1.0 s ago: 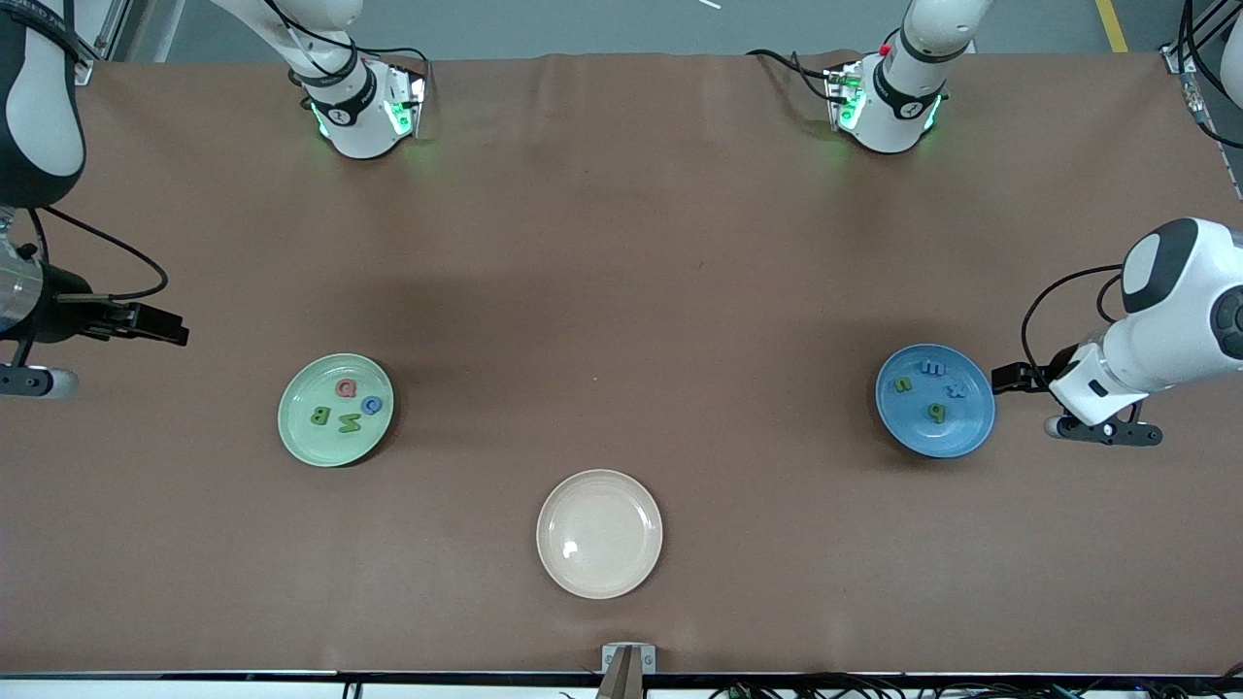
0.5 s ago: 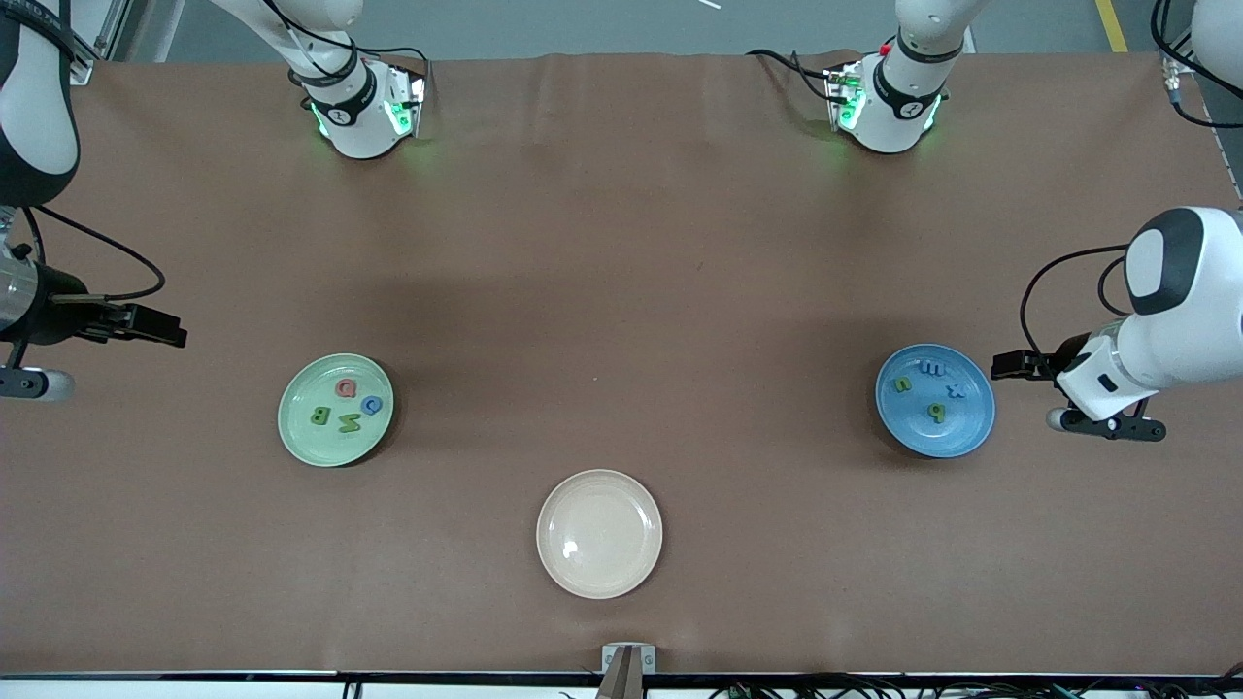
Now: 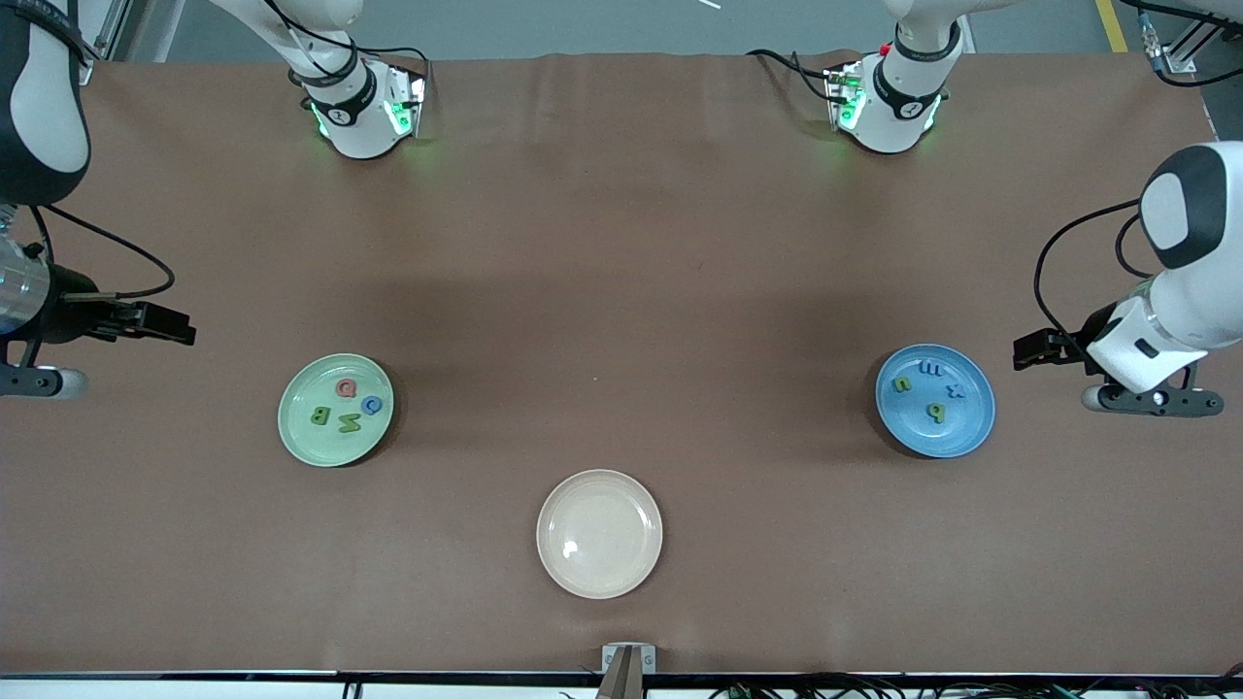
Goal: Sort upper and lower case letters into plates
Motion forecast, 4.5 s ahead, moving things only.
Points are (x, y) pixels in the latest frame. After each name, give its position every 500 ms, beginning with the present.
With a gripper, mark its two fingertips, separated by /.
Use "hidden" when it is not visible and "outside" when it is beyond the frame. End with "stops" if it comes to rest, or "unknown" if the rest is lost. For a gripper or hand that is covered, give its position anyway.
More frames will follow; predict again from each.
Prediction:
robot's left gripper: (1020, 365)/(1085, 369) (1058, 341)/(1128, 342) (1073, 321)/(1146, 323) (1102, 303)/(1182, 305) (1125, 288)/(1210, 290) (1118, 278)/(1202, 278) (1108, 272)/(1192, 272) (1114, 271)/(1200, 269) stops
robot's right gripper: (122, 334)/(193, 337) (119, 313)/(194, 316) (100, 291)/(178, 292) (81, 270)/(161, 272) (80, 246)/(158, 247) (82, 245)/(159, 245) (80, 248)/(158, 248) (77, 248)/(155, 247) stops

